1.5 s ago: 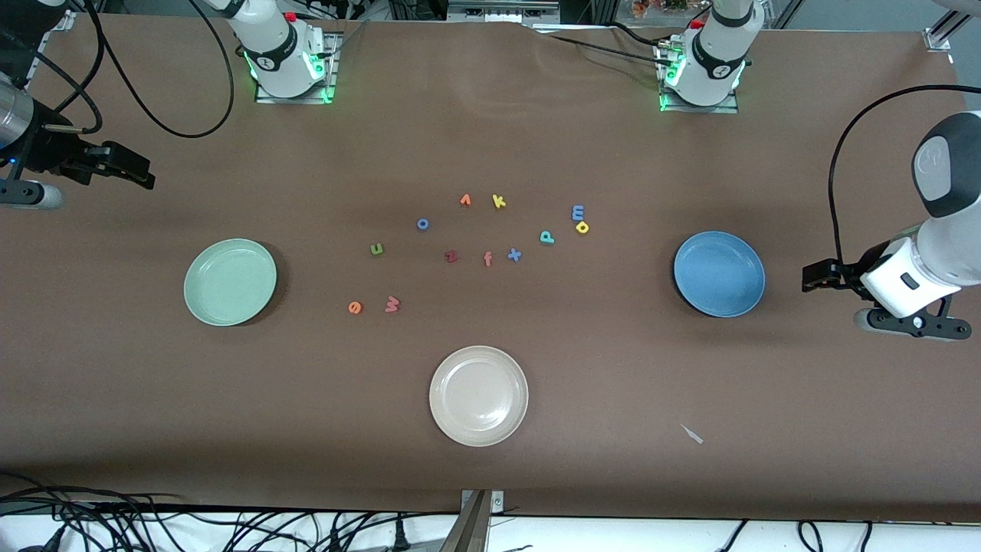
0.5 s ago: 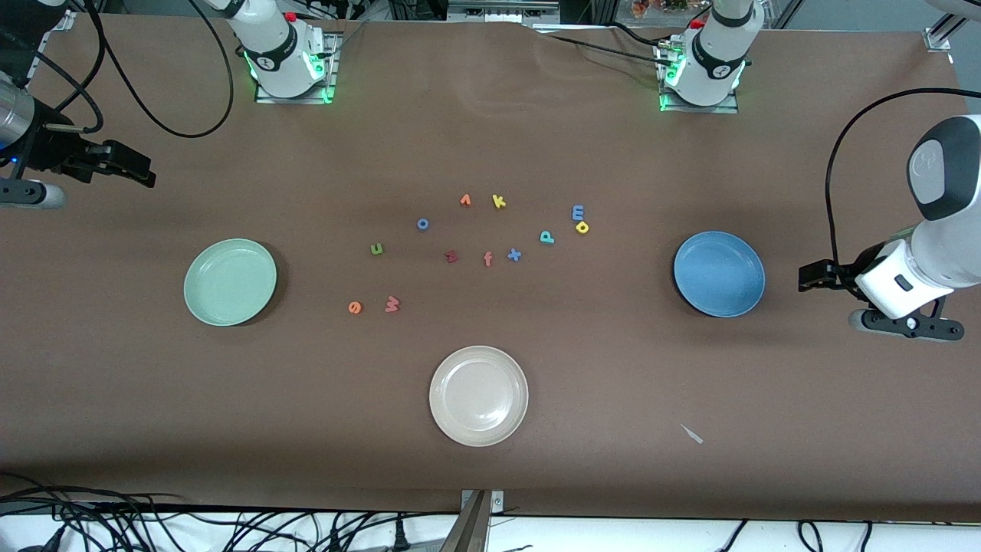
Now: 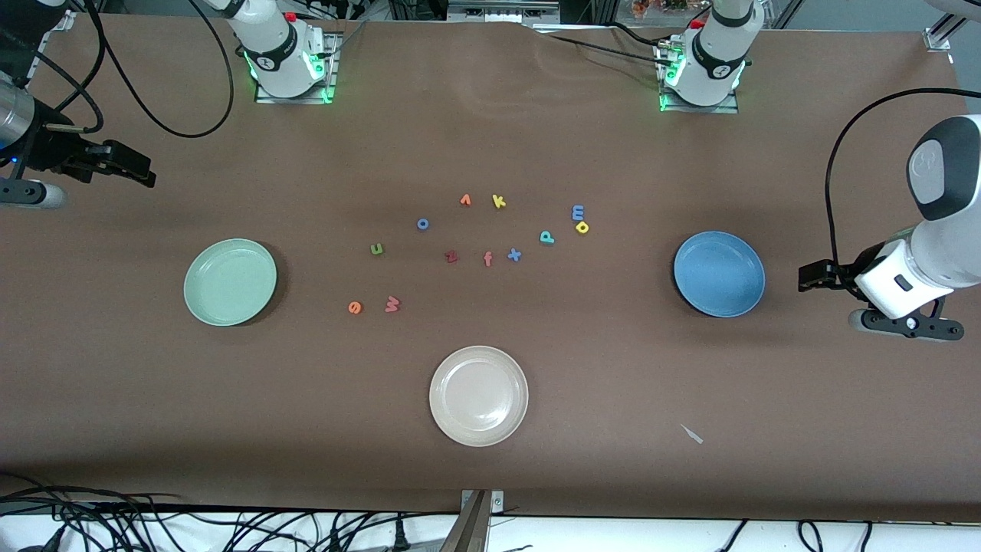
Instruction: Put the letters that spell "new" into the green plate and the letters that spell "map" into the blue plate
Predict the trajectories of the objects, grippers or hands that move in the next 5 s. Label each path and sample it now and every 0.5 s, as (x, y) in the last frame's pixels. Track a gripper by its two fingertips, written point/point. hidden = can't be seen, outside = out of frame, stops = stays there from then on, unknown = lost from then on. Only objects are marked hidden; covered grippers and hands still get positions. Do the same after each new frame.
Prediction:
robot's left gripper: (802, 286)/(856, 293) (801, 286)/(855, 293) (803, 286)/(857, 293) (801, 286)/(856, 293) (800, 286)/(854, 293) (798, 287)/(852, 294) (798, 288)/(852, 294) (798, 288)/(852, 294) (798, 288)/(852, 294) (794, 288)/(848, 294) (756, 283)/(807, 286)
robot's right gripper: (94, 178)/(151, 182) (94, 178)/(151, 182) (94, 178)/(151, 182) (94, 178)/(151, 182) (94, 178)/(151, 182) (94, 178)/(151, 182) (94, 178)/(151, 182) (94, 178)/(151, 182) (95, 178)/(152, 182) (148, 204)/(201, 202) (242, 255)/(290, 260)

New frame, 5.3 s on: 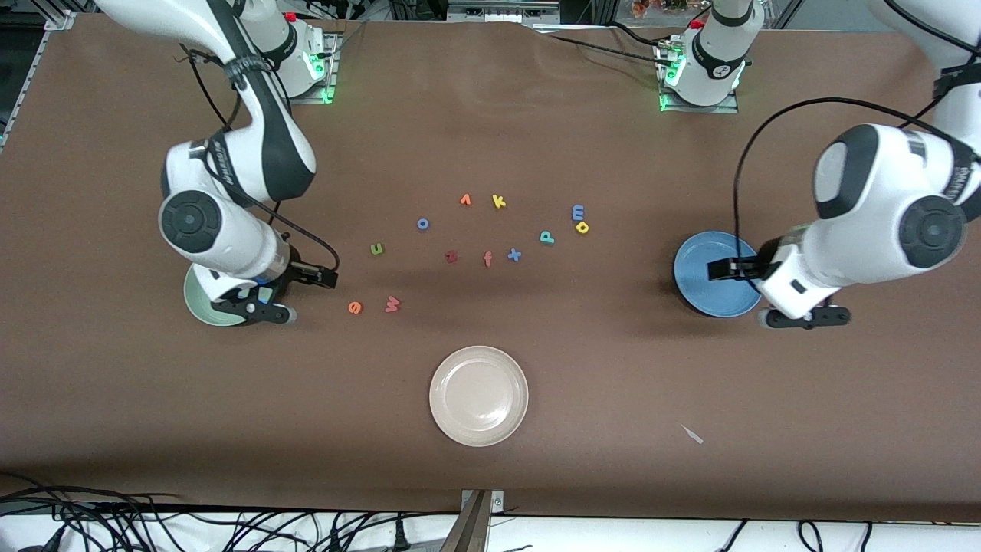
orange letter e: (354, 307) hidden (354, 307) (354, 307) (354, 307) (354, 307) hidden hidden hidden (241, 281) (241, 281)
robot's left gripper: (709, 274)/(756, 272) (631, 262)/(673, 250) (591, 251)/(626, 233) (573, 239)/(602, 222) (569, 237)/(596, 220) (571, 235)/(591, 222) (574, 233)/(583, 227) (578, 243)/(587, 238) (629, 272)/(639, 266) (717, 285)/(728, 282) (733, 282)/(746, 280)
robot's right gripper: (282, 274)/(327, 283) (314, 298)/(351, 309) (335, 295)/(370, 308) (338, 297)/(368, 308) (343, 302)/(364, 310) (346, 306)/(357, 310) (289, 288)/(301, 291) (227, 271)/(242, 271) (231, 267)/(271, 269) (305, 256)/(345, 261) (344, 241)/(383, 240)

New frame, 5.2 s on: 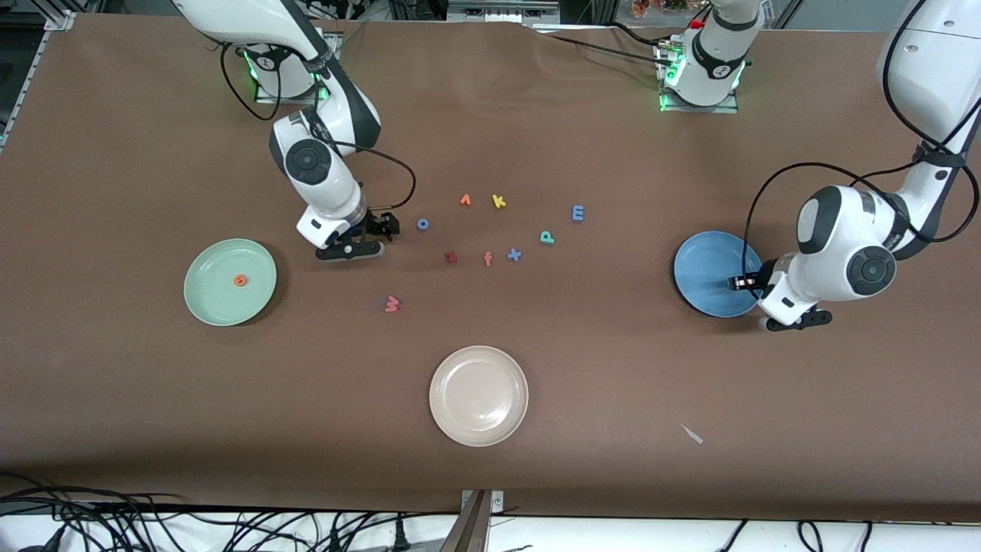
robot's left gripper: (733, 283)/(752, 280) (681, 277)/(721, 270) (581, 235)/(620, 229) (565, 210)/(601, 206) (563, 208)/(595, 204) (567, 209)/(589, 205) (566, 215)/(588, 212) (570, 216)/(582, 214) (592, 236)/(603, 234) (694, 273)/(707, 270) (717, 270)/(729, 269)
robot's right gripper: (350, 243)/(388, 239) (352, 250)/(386, 243) (366, 253)/(386, 248) (374, 252)/(384, 249) (335, 261)/(346, 259) (260, 267)/(272, 267) (233, 271)/(267, 272) (296, 273)/(336, 284) (351, 291)/(386, 309) (371, 294)/(405, 312) (383, 299)/(405, 311)

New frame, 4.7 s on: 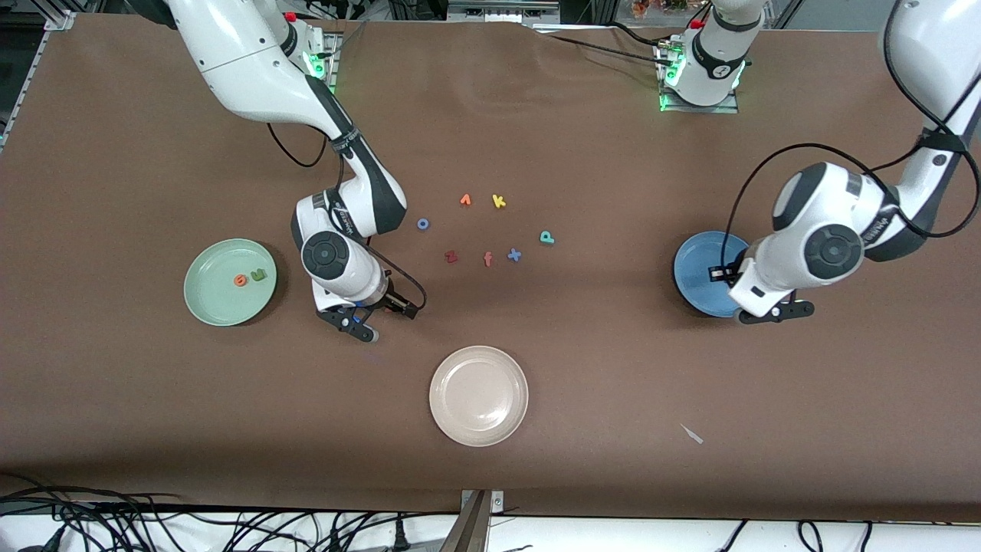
robot's left gripper: (721, 274)/(733, 272) (708, 269)/(727, 267) (669, 273)/(709, 263) (578, 266)/(610, 242) (542, 252)/(566, 225) (539, 246)/(558, 220) (536, 246)/(553, 223) (538, 244)/(547, 231) (538, 243)/(545, 234) (565, 262)/(573, 253) (679, 285)/(691, 278)
robot's right gripper: (375, 295)/(408, 312) (387, 303)/(401, 310) (378, 302)/(388, 306) (299, 289)/(311, 290) (237, 277)/(249, 275) (218, 275)/(254, 270) (236, 252)/(281, 252) (235, 244)/(282, 242) (171, 206)/(226, 203) (103, 177)/(162, 179) (101, 178)/(160, 181)

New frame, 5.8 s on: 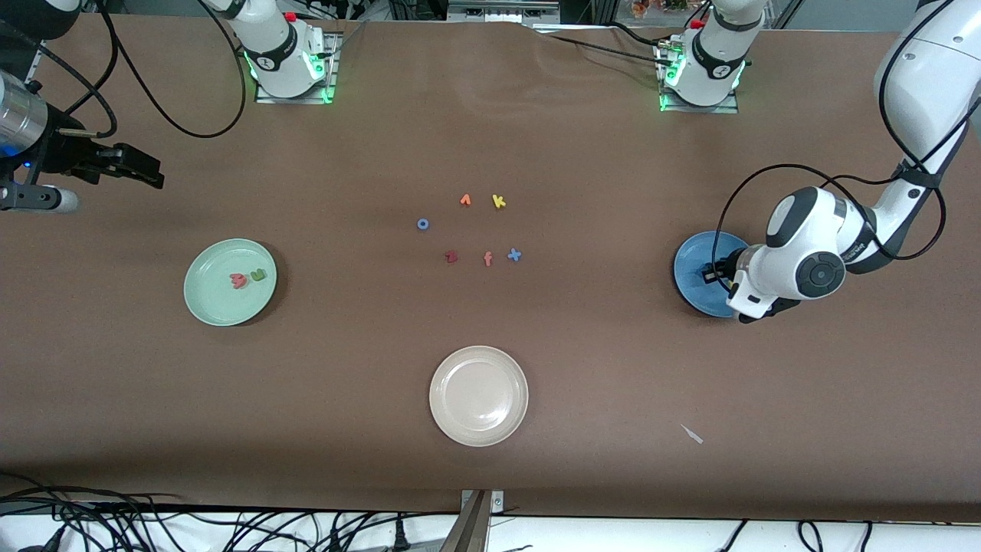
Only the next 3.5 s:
robot's left gripper: (709, 266)/(721, 262) (710, 270)/(738, 260) (738, 307)/(780, 291) (765, 325)/(812, 311) (781, 314)/(838, 313) (789, 308)/(845, 310) stops

